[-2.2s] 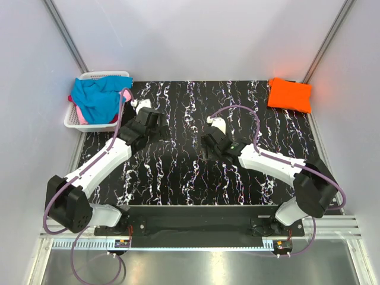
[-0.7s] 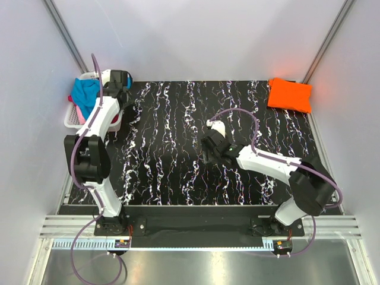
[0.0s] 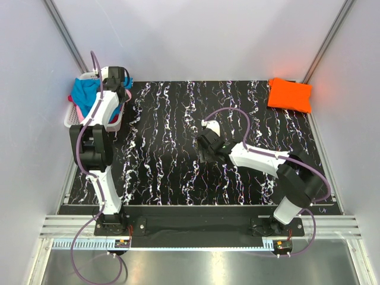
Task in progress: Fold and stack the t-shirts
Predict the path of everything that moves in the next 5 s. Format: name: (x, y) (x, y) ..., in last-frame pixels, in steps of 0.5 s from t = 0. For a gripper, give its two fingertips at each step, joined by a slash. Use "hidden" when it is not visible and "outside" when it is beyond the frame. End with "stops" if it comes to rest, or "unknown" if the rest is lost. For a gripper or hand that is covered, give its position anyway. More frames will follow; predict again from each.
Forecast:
blue t-shirt: (100, 98) (100, 98) (124, 96) (201, 140) (208, 151) stops
robot's left gripper: (114, 104)/(121, 100) (116, 104)/(116, 104) (138, 83)/(138, 83) (127, 80)/(151, 78) (133, 111)/(155, 104) (152, 139)/(170, 133) (155, 143)/(173, 138) (156, 144)/(174, 139) (158, 146)/(176, 142) (160, 147)/(179, 143) (161, 147)/(179, 144)
robot's right gripper: (204, 156)/(216, 154) (204, 156)/(216, 154) (216, 147)/(229, 147) (236, 137)/(249, 141) (239, 142)/(254, 146) (251, 146)/(262, 151) (245, 141)/(252, 145) (248, 131)/(255, 136) (247, 142)/(253, 147) (244, 150)/(250, 154) (249, 124)/(255, 128)

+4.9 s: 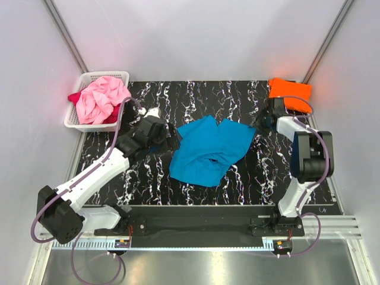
blue t-shirt: (208, 151) (208, 151) (208, 151) (208, 151) (210, 150) (219, 148) (237, 147) (242, 156) (242, 156) (240, 154) (229, 148)
robot's left gripper: (161, 147)/(179, 144) (162, 146)/(180, 143) (162, 146)/(180, 143) (162, 146)/(180, 142) (161, 145)/(180, 142) (163, 143)/(181, 140) (178, 133)/(195, 132) (210, 147)/(227, 155) (222, 162)/(239, 172) (209, 172)/(226, 180) (173, 155)/(190, 154)
robot's right gripper: (249, 128)/(255, 132) (252, 127)/(258, 131) (249, 126)/(255, 130) (250, 128)/(251, 129) (256, 133)/(256, 133) (270, 101)/(270, 101) (276, 87)/(276, 87) (286, 59)/(286, 59) (282, 100)/(287, 102) (281, 107)/(285, 109) (279, 107)/(284, 110)

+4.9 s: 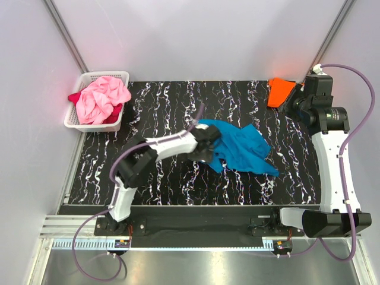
blue t-shirt: (236, 148) (209, 148) (209, 148) (209, 148) (209, 148) (210, 148) (207, 146) (205, 145) stops
robot's left gripper: (186, 160)/(204, 162) (158, 154)/(175, 151) (163, 150)/(183, 148) (183, 169)/(201, 171) (197, 174)/(212, 175) (203, 167)/(203, 167) (204, 146)/(204, 146) (184, 135)/(185, 135) (164, 148)/(176, 146) (141, 149)/(152, 141) (139, 155)/(148, 147)
robot's right gripper: (280, 108)/(285, 110) (279, 108)/(284, 110) (270, 114)/(274, 117) (241, 152)/(245, 153) (232, 175)/(237, 176) (233, 175)/(235, 176) (235, 166)/(238, 166) (232, 166)/(235, 166) (218, 169)/(222, 168) (189, 161)/(193, 160) (172, 164)/(176, 162)

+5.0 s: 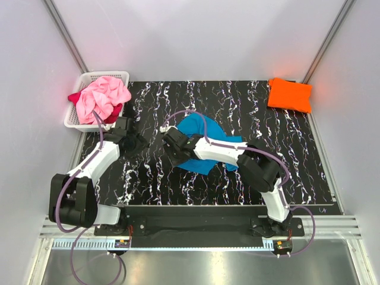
blue t-shirt: (204, 145) (204, 145) (205, 144) (207, 143) (207, 139) (212, 132) (211, 118) (219, 124) (191, 128) (177, 134) (179, 135)
robot's left gripper: (139, 155)/(148, 147) (140, 156)/(149, 148) (141, 157)/(150, 148) (141, 157)/(150, 148) (144, 155)/(153, 147) (170, 158)/(181, 154) (208, 165)/(219, 169) (233, 141)/(246, 144) (183, 134)/(194, 134) (175, 148)/(185, 148) (163, 136)/(175, 132)
robot's right gripper: (172, 164)/(176, 163) (171, 164)/(175, 162) (178, 160)/(181, 159) (181, 158)/(181, 158) (188, 127)/(188, 127) (215, 71)/(215, 71) (224, 42)/(224, 42) (234, 43)/(234, 43) (235, 57)/(235, 57) (221, 77)/(221, 77) (223, 104)/(228, 104)

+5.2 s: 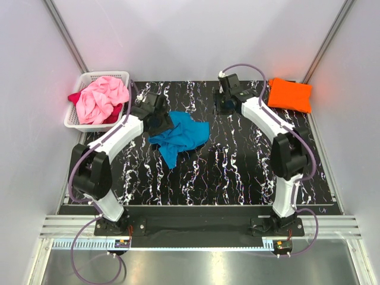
blue t-shirt: (179, 135) (179, 135) (179, 135) (180, 136) (182, 137) (192, 138) (205, 143) (211, 150) (213, 152) stops
robot's left gripper: (161, 133)/(172, 128) (164, 134)/(175, 128) (162, 135)/(172, 130) (160, 135)/(171, 129) (159, 136)/(170, 131) (159, 138)/(170, 132) (165, 132)/(175, 126) (195, 115)/(205, 112) (204, 126)/(214, 124) (202, 137)/(207, 136) (201, 135)/(207, 134)
robot's right gripper: (214, 113)/(220, 113) (207, 119)/(213, 119) (205, 121)/(209, 122) (202, 124)/(207, 124) (197, 130)/(197, 130) (226, 140)/(226, 140) (236, 150)/(236, 150) (241, 167)/(241, 167) (245, 168)/(245, 168) stops

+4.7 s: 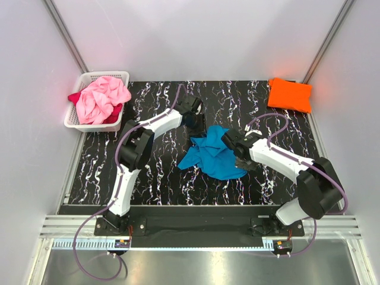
blue t-shirt: (214, 154) (214, 154) (214, 154) (214, 154) (213, 153) (208, 149) (205, 146) (206, 150) (208, 154) stops
robot's left gripper: (202, 138)/(207, 137) (203, 131)/(208, 130) (205, 132)/(211, 130) (210, 133)/(210, 133) (193, 128)/(193, 128) (152, 113)/(152, 113) (134, 114)/(135, 114) (150, 148)/(154, 147) (158, 143)/(166, 140) (154, 140)/(161, 136) (154, 142)/(161, 138)
robot's right gripper: (247, 169)/(247, 169) (247, 169)/(247, 169) (247, 170)/(247, 170) (247, 170)/(247, 170) (248, 169)/(248, 169) (263, 151)/(263, 151) (275, 125)/(275, 125) (266, 157)/(266, 157) (259, 157)/(259, 157) stops

